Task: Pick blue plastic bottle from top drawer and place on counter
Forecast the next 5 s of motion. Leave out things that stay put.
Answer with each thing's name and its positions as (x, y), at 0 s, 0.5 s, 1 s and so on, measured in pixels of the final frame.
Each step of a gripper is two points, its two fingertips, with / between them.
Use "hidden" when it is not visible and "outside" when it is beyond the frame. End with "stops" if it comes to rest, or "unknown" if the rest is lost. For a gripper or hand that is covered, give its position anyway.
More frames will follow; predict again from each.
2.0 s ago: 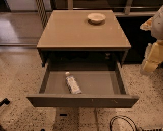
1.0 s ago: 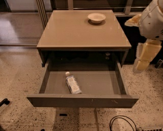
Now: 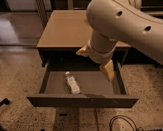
robot gripper with yellow fingers: (76, 53)/(111, 81) (75, 53)/(109, 79) (73, 51)/(106, 75) (64, 57)/(97, 72) (59, 64)/(92, 73) (56, 71)/(88, 75) (55, 75)/(86, 76) (57, 80)/(85, 80) (61, 85)/(84, 85) (65, 85)/(84, 84) (69, 84)/(80, 83)

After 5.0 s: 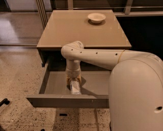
clear plastic bottle with blue and white label: (75, 84) (79, 81) (79, 71) (79, 59) (78, 46) (78, 44) (78, 42) (74, 49) (75, 47) (76, 44) (79, 39)
grey drawer: (83, 82) (83, 85) stops
robot gripper with yellow fingers: (69, 84)/(80, 83) (72, 79)/(84, 78) (72, 69)/(86, 68) (72, 56)/(86, 56) (72, 43)/(85, 43) (72, 40)/(85, 43) (72, 36)/(85, 42) (67, 43)/(81, 49) (68, 40)/(81, 47) (71, 36)/(82, 45) (77, 30)/(85, 41)

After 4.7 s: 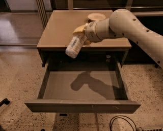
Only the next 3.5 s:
clear plastic bottle with blue and white label: (78, 42) (80, 37) (80, 34) (80, 31) (80, 28) (79, 25) (78, 23) (77, 23)
robot gripper with yellow fingers: (73, 34)/(83, 44) (78, 28)/(86, 40) (80, 25)/(87, 37) (80, 23)/(86, 35) (81, 21)/(85, 33) (78, 18)/(83, 30) (77, 16)/(83, 28) (76, 16)/(82, 27)

